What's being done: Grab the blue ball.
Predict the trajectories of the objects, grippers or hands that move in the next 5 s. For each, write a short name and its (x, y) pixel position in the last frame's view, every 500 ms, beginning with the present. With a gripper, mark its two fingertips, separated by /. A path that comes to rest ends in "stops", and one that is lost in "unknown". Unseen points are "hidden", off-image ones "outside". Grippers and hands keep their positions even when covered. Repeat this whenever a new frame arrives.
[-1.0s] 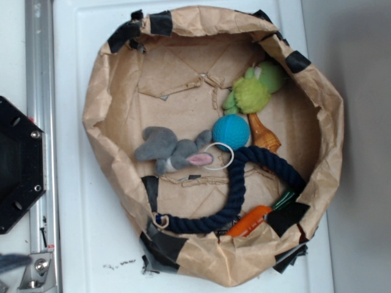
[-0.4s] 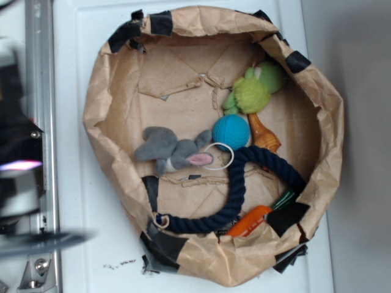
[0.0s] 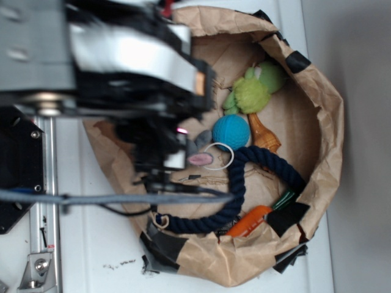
gray plush bunny: (172, 150) (172, 150) (170, 143) (173, 146) hidden hidden hidden (204, 159) (205, 157) (207, 155) (209, 153)
black robot gripper: (137, 101)/(191, 112) (193, 116)/(242, 128) (214, 125)/(249, 134) (211, 119)/(250, 128) (216, 118)/(266, 129) (216, 115)/(267, 126) (216, 112)/(268, 123) (216, 109)/(269, 120) stops

